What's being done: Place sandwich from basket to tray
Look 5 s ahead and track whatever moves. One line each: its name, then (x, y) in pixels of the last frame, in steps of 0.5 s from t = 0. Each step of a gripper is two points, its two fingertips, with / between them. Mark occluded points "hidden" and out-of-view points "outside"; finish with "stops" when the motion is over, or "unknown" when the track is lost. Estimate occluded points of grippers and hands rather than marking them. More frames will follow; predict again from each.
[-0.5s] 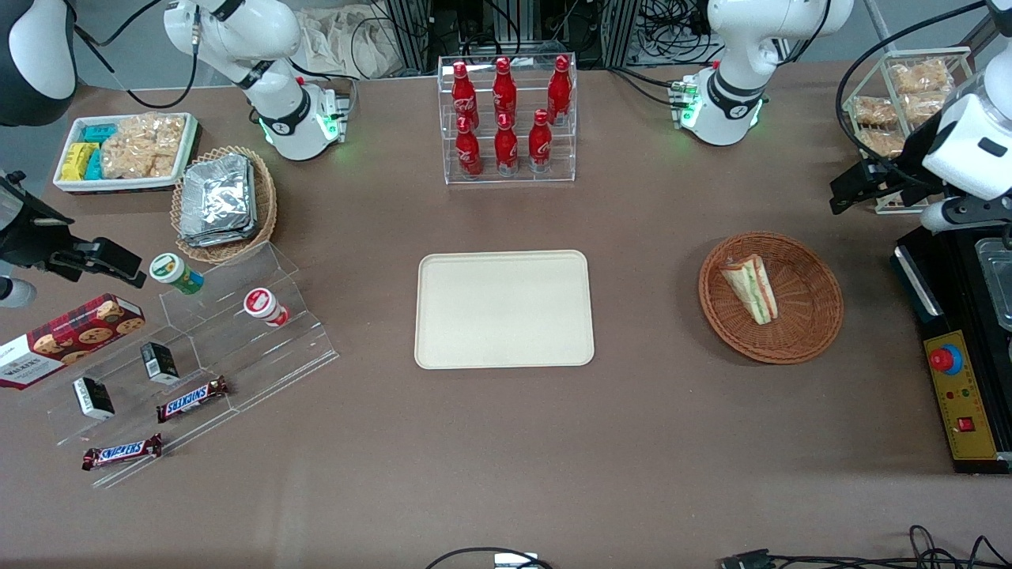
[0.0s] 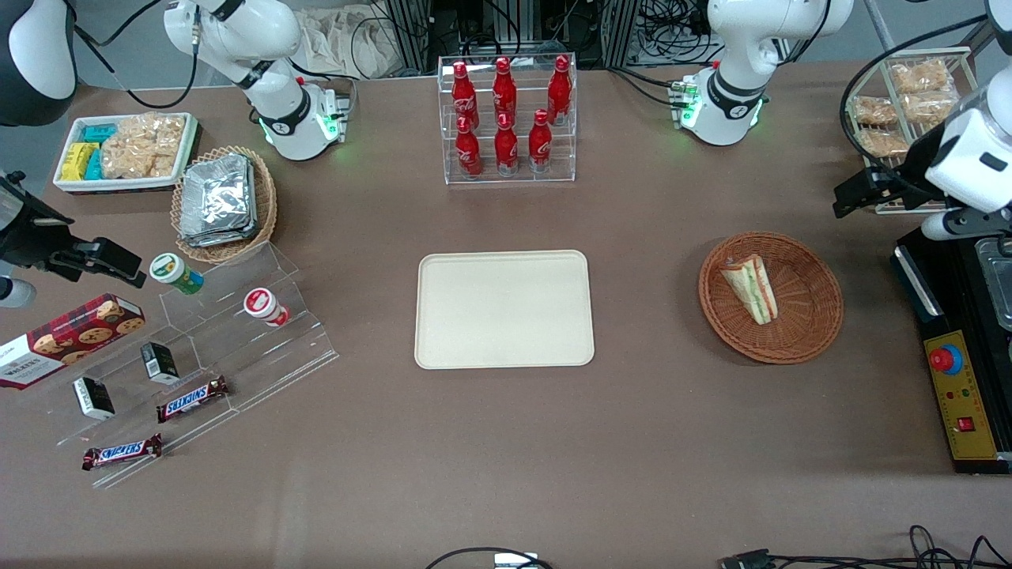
wrapped triangular sandwich: (751, 288) (751, 288) (751, 288) (751, 288) (751, 288) (766, 280) (804, 260) (842, 240) (780, 239) (616, 208) (578, 252)
gripper: (838, 211)/(902, 203) (816, 248)/(872, 235) (766, 281)/(812, 267) (742, 291)/(782, 277) (733, 295)/(771, 281) (742, 293)/(761, 286) (764, 281)/(773, 278) (838, 241)/(851, 238) (783, 216)/(799, 216) (598, 178)/(612, 177) (566, 229)/(581, 230)

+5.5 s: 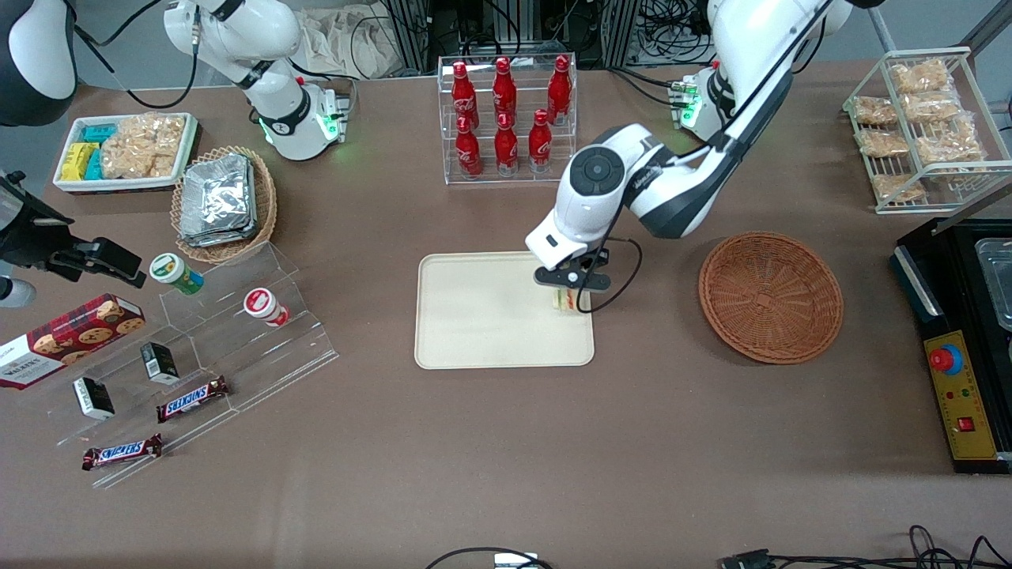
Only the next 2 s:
gripper: (559, 269)/(572, 271) (565, 298)/(577, 300) (557, 299)/(583, 302) (561, 297)/(605, 296) (651, 261)/(708, 257)

